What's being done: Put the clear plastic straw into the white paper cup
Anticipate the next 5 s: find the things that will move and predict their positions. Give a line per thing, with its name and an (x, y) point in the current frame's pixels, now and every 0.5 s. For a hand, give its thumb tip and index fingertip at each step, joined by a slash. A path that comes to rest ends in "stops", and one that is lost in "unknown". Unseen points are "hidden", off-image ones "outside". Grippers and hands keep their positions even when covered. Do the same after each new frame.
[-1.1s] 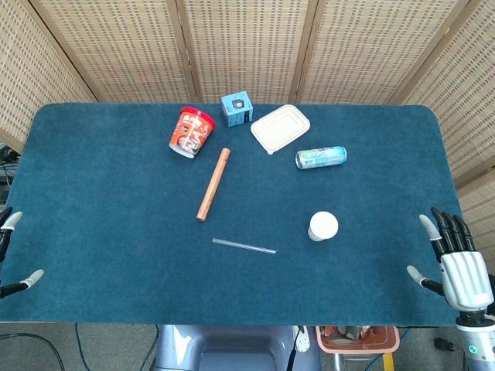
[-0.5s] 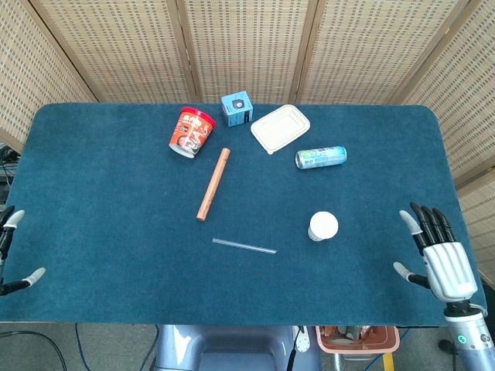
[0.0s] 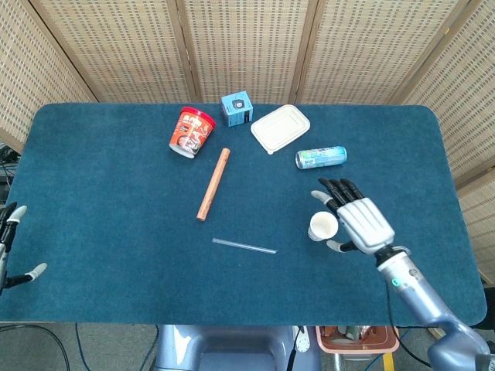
clear plastic straw: (244, 246) (244, 246) (244, 246) (244, 246) (244, 246) (242, 247) (234, 249) (242, 220) (282, 199) (302, 203) (311, 210)
left robot hand: (46, 264)/(26, 207) (42, 258)/(20, 201) (40, 256)/(17, 198) (39, 255)/(16, 198) (39, 255)/(15, 198) (38, 255)/(14, 198) (38, 255)/(14, 198) (40, 256)/(17, 199) (44, 257)/(22, 200) stops
right robot hand: (327, 243)/(312, 192) (273, 239)/(261, 209) (247, 245)/(241, 226) (238, 248)/(234, 235) (235, 250)/(232, 239) (232, 252)/(229, 244) (225, 256)/(223, 250) (232, 223)/(233, 216) (273, 197)/(277, 190) (295, 201)/(298, 195) (306, 209)/(309, 203)

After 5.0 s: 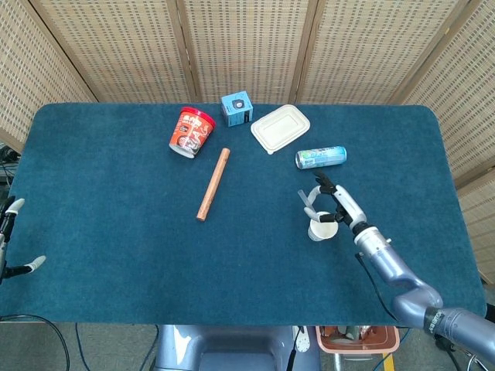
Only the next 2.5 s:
right robot hand: (306, 209)/(309, 203) (308, 211)/(311, 205) (307, 216)/(310, 210) (308, 225)/(308, 196) (334, 235)/(336, 183) (381, 257)/(382, 207)

